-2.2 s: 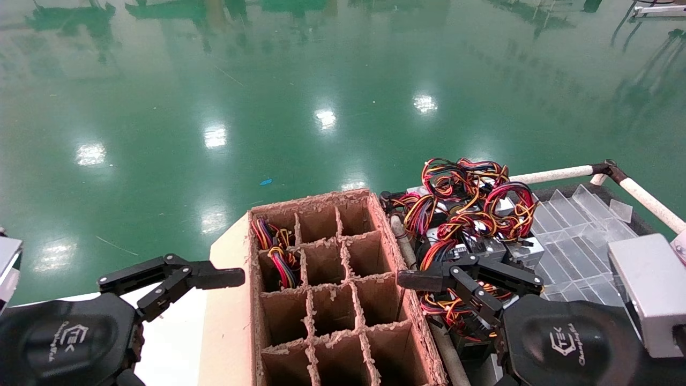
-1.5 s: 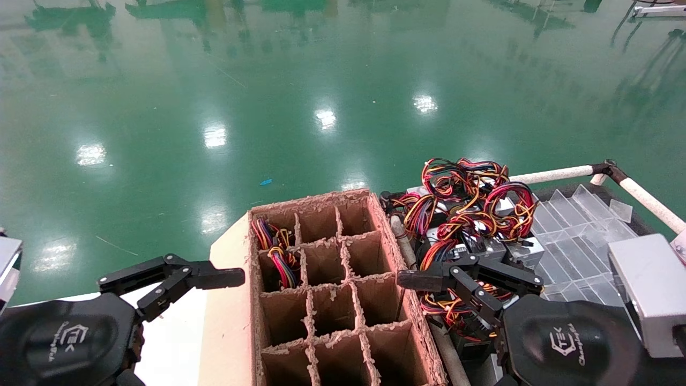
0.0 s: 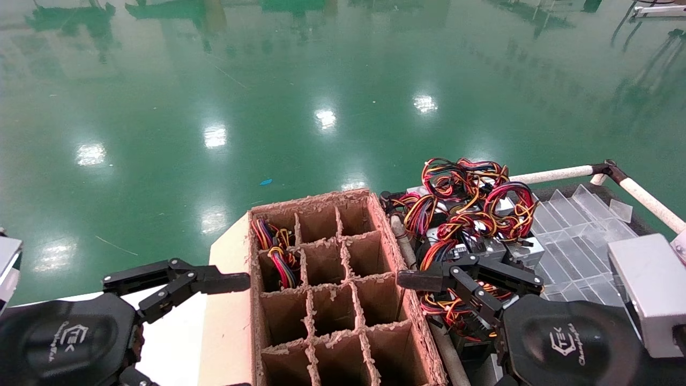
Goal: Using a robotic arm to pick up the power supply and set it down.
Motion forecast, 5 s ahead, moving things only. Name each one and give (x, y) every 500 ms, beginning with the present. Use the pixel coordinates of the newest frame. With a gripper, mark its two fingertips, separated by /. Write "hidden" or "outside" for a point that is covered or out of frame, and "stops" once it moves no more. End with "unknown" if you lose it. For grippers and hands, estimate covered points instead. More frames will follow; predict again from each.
grey power supply with coloured cables: (284, 283) (284, 283) (284, 283) (284, 283) (284, 283) (284, 283) (285, 283) (281, 283) (279, 275) (283, 235) (402, 190)
robot's left gripper: outside/(246, 279) (256, 368)/(256, 292) (263, 340)/(263, 312) (264, 329)/(264, 322) (264, 329)/(264, 322) (263, 342)/(262, 310) (254, 371)/(255, 290) outside/(245, 277) stops
robot's right gripper: outside/(405, 305) (378, 357)/(387, 281) (321, 298)/(335, 248) (281, 287)/(297, 244) (271, 282)/(289, 241) (270, 285)/(286, 252) (277, 273)/(286, 257) (272, 266)/(275, 261) (263, 251)/(265, 248) (284, 188)/(286, 184) (393, 100)/(395, 96)

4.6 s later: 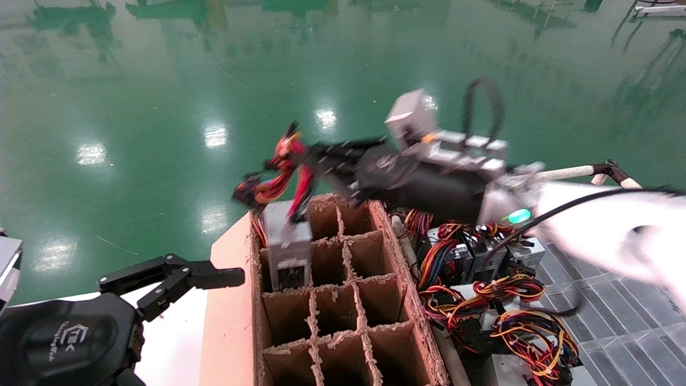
grey power supply with coloured cables: (284, 225) (432, 182) (568, 159) (635, 212) (609, 240) (584, 268) (561, 272) (575, 277) (581, 286) (572, 284) (565, 283)
robot's right gripper: (298, 170)/(300, 167) (426, 85)/(428, 81) (617, 68)/(620, 64) outside (664, 195)/(666, 193) (628, 220)/(630, 218) (602, 228)/(604, 227) (619, 237)/(621, 237) (629, 244)/(631, 244) (610, 246)/(612, 246) (602, 250)/(605, 249)

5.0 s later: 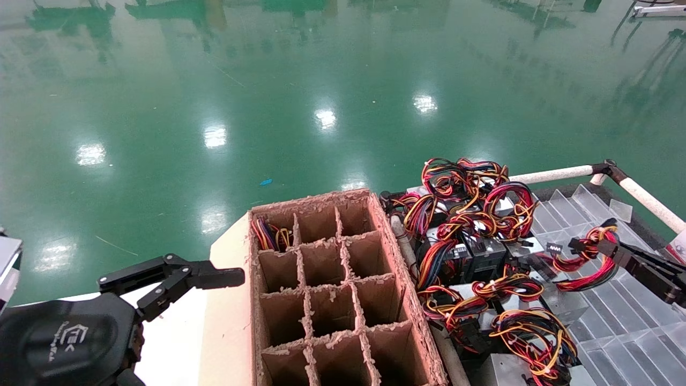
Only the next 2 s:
robot's right gripper: (602, 250)/(605, 249) (600, 252)/(610, 249) (569, 249)/(589, 242) (513, 250)/(530, 230) (466, 275)/(477, 234)

